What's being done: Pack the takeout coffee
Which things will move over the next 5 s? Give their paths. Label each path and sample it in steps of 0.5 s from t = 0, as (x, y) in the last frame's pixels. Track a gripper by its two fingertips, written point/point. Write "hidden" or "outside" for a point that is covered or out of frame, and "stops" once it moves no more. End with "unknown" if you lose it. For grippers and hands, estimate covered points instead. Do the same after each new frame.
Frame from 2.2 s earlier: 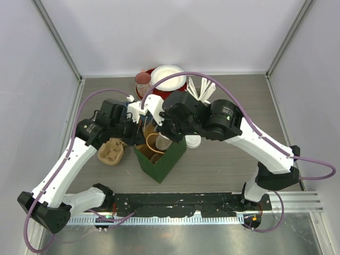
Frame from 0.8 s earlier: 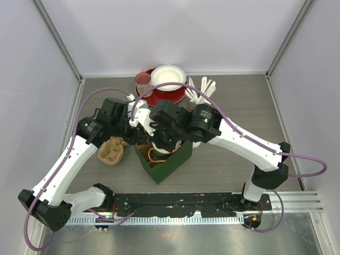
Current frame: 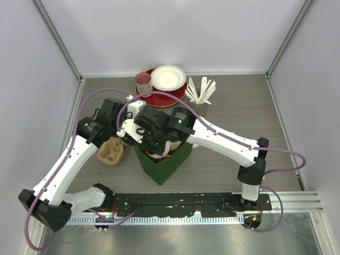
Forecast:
white-lidded coffee cup: (158, 151) (161, 157) hidden hidden hidden hidden (162, 162) (166, 164) (165, 163) stops
robot's right gripper: (151, 153)/(151, 152) (156, 168)/(156, 167) (151, 171)/(151, 171) (147, 174)/(147, 174) (148, 170)/(148, 170) (147, 169)/(147, 169) (147, 172)/(149, 164) (147, 173)/(150, 161) (147, 155)/(154, 143) (147, 145)/(155, 132) (160, 112)/(174, 104)

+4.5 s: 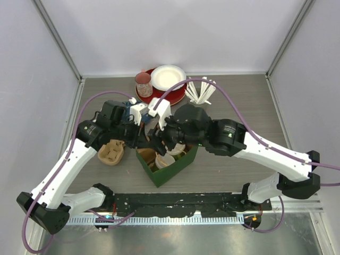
white wrapped straw: hidden (211, 130) (211, 130) (211, 130) (211, 130) (211, 130) (211, 130) (211, 130) (211, 130) (214, 133) (218, 139)
robot's left gripper: (150, 145)/(150, 145) (149, 145)/(150, 145) (149, 145)/(149, 145) (147, 140)/(152, 143) (143, 133)/(154, 141) (135, 124)/(150, 135) (122, 120)/(139, 128) (110, 123)/(129, 127) (106, 123)/(125, 126) stops
robot's right gripper: (147, 144)/(155, 131) (162, 111)/(176, 102) (189, 98)/(204, 95) (190, 102)/(205, 99) (191, 103)/(206, 99) (196, 101)/(216, 98) (216, 105)/(235, 102) (224, 125)/(235, 120) (221, 138)/(230, 131) (222, 134)/(224, 133) (236, 155)/(236, 154)

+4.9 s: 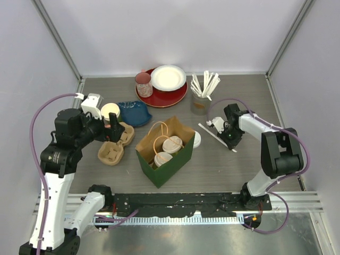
white wrapped straw: (217, 138) (221, 145) (225, 153) (229, 132) (215, 115) (194, 116) (175, 120) (171, 130) hidden hidden hidden
robot's left gripper: (105, 123)/(124, 127) (106, 124)/(125, 128) (106, 123)/(126, 127) (107, 123)/(126, 128) (111, 125)/(129, 129) (112, 125)/(130, 128) stops
robot's right gripper: (231, 149)/(231, 148) (232, 162)/(242, 150) (225, 156)/(225, 155) (229, 141)/(229, 140) (212, 81)/(213, 81) (174, 108)/(174, 108) (173, 121)/(173, 121) (167, 127)/(174, 123) (183, 105)/(198, 100) (210, 97)/(221, 97) (207, 101)/(214, 100)

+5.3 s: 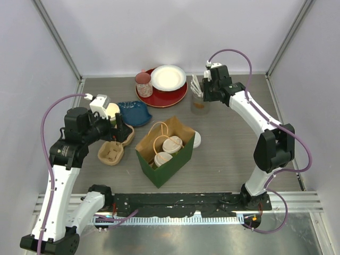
white wrapped straw: (206, 89) (207, 86) (203, 91) (199, 100) (194, 115) (174, 138) (163, 145) stops
robot's left gripper: (114, 125)/(132, 129) (114, 126)/(132, 129) (115, 126)/(132, 130) (115, 127)/(132, 130) (116, 127)/(133, 130) (116, 127)/(133, 130) (116, 128)/(133, 131) (111, 130)/(130, 133) (101, 137)/(121, 138) (101, 144)/(120, 144) (99, 143)/(118, 142)
robot's right gripper: (205, 97)/(211, 96) (208, 94)/(209, 94) (217, 83)/(217, 82) (232, 68)/(233, 68) (218, 104)/(218, 104) (190, 124)/(191, 124) (174, 125)/(186, 112) (204, 93)/(225, 86) (232, 118)/(254, 118) (233, 131)/(254, 133) (233, 127)/(254, 130)

